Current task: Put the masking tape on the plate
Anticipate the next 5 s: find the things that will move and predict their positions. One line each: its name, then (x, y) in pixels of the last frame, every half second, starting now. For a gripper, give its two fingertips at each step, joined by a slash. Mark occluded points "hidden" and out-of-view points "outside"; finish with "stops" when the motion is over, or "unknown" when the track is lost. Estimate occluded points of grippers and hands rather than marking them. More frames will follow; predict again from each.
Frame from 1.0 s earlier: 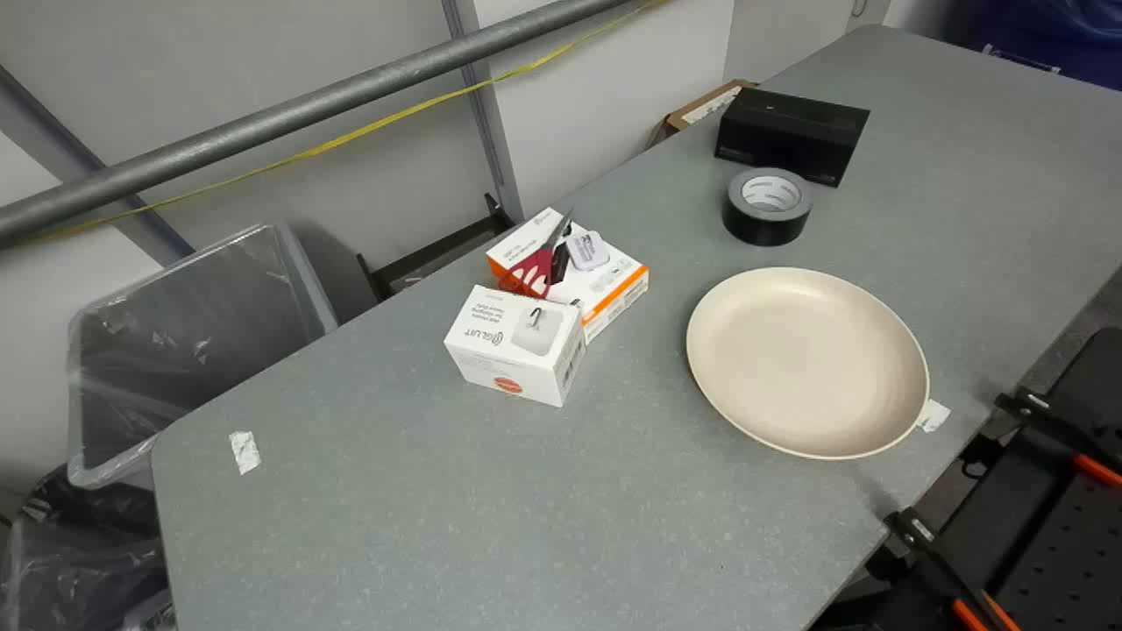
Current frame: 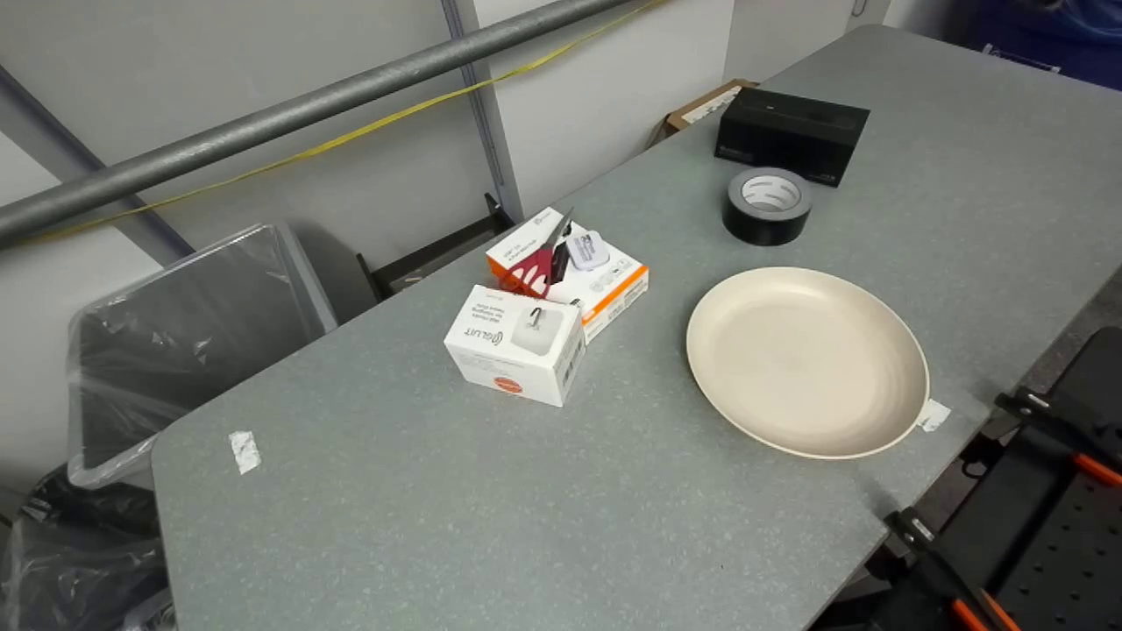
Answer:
black tape roll: (768, 207) (768, 207) (768, 207) (768, 207) (768, 207) (763, 204) (758, 201) (752, 194) (759, 190) (790, 227) (819, 312)
black robot gripper: outside (871, 127)/(941, 110) (851, 126)/(922, 112) (756, 175)/(821, 159) (715, 202)/(777, 183) (712, 207)/(759, 190) (714, 209)/(744, 194) (713, 206)/(731, 194) (721, 206)/(739, 190) (757, 253)/(772, 235) (789, 347)/(800, 328)

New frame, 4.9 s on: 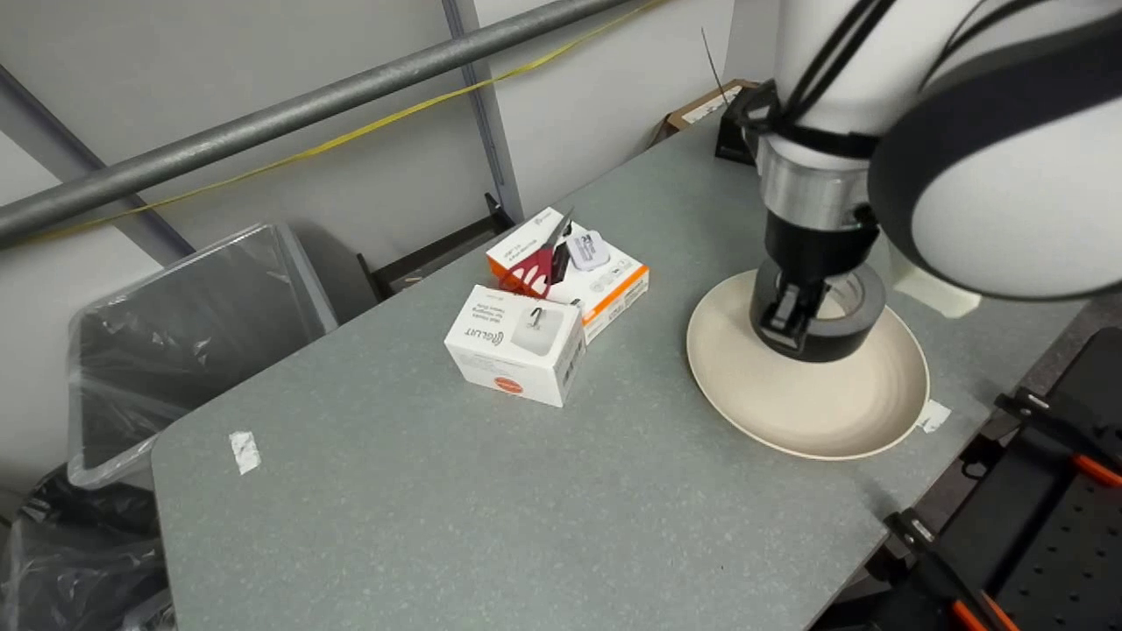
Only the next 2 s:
black tape roll: (819, 308) (820, 323) (812, 329) (804, 334) (796, 338)
black robot gripper: (787, 344)/(799, 324) (794, 358)/(803, 337) (791, 368)/(800, 337) (787, 377)/(797, 335) (784, 386)/(794, 333)

